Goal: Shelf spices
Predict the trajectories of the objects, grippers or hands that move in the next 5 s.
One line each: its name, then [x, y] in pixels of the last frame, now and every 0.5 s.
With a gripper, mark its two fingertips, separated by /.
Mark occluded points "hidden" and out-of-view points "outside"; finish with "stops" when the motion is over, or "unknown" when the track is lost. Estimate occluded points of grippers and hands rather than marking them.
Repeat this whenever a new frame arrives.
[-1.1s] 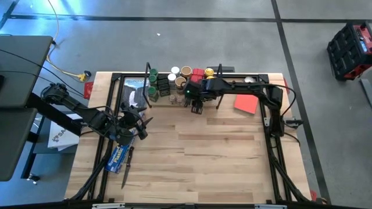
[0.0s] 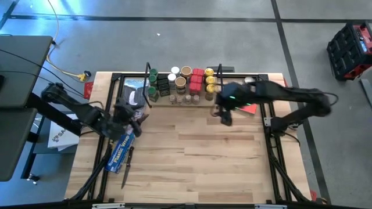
robot's left gripper: [144, 106]/[150, 114] [139, 109]/[138, 116] [142, 104]/[143, 105] [138, 103]/[138, 103] [144, 108]/[144, 108] [148, 117]/[148, 117] [149, 117]/[149, 117] [147, 120]/[147, 120] stops
robot's right gripper: [213, 113]/[214, 104] [232, 123]/[232, 115] [236, 124]/[234, 119] [235, 129]/[235, 128] stops

